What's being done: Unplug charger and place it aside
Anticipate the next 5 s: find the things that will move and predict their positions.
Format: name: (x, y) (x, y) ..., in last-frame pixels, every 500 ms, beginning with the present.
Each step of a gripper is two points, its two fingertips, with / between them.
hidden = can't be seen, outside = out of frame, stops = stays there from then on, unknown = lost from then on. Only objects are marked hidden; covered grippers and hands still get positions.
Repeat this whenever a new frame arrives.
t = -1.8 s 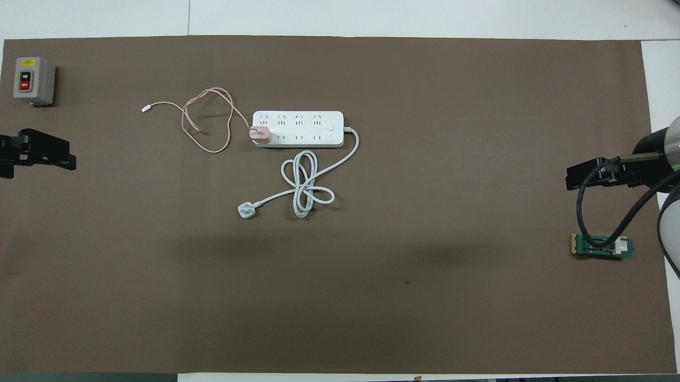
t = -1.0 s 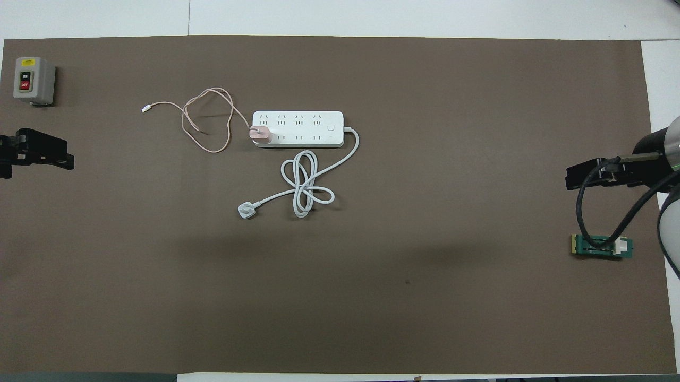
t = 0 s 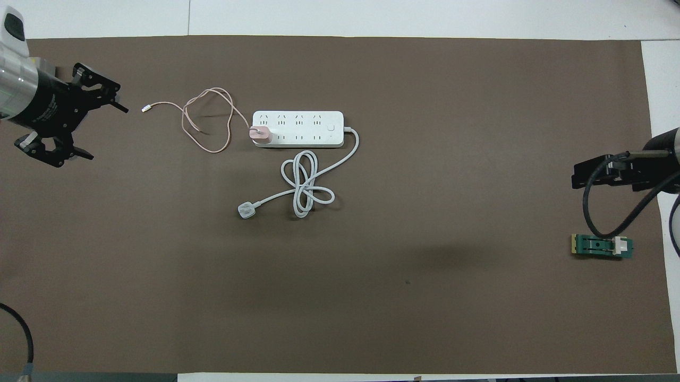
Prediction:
pink charger with cable: (259, 134) (259, 134) (259, 134) (259, 134) (259, 134) (259, 134) (259, 134) (259, 134) (259, 134) (259, 134) (210, 118)
robot's left gripper: (121, 109)/(89, 153) (148, 76)/(134, 123) (191, 76)/(193, 118) (244, 97)/(244, 136) (250, 111)/(250, 148) (257, 118)/(256, 155) (260, 122)/(259, 154) (259, 126)/(258, 148) (259, 130)/(259, 142) (258, 130)/(258, 141) (210, 109)/(209, 122)
robot's right gripper: (631, 185)/(575, 182) (455, 188)/(426, 152) (360, 168)/(351, 128) (335, 151)/(330, 115) (334, 145)/(329, 110) stops

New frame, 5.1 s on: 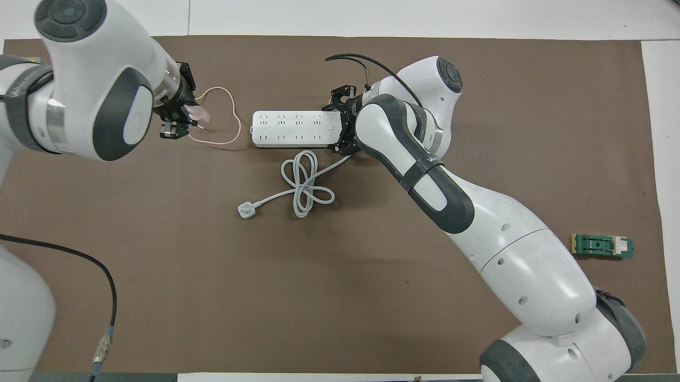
pink charger with cable: (197, 114) (80, 128) (55, 148) (71, 165) (98, 178) (131, 192) (141, 196) stops
robot's left gripper: (192, 109)/(191, 122) (78, 123)/(71, 136) (33, 143)/(22, 154) (76, 164)/(62, 169) (94, 167)/(68, 174) (82, 154)/(36, 167) (56, 155)/(0, 169) (42, 163)/outside (64, 156)/(4, 167) (67, 162)/(8, 169) (69, 163)/(10, 169)
robot's right gripper: (330, 146)/(325, 112) (343, 130)/(338, 93) (444, 131)/(417, 93) (566, 126)/(514, 122) (612, 167)/(555, 171) stops

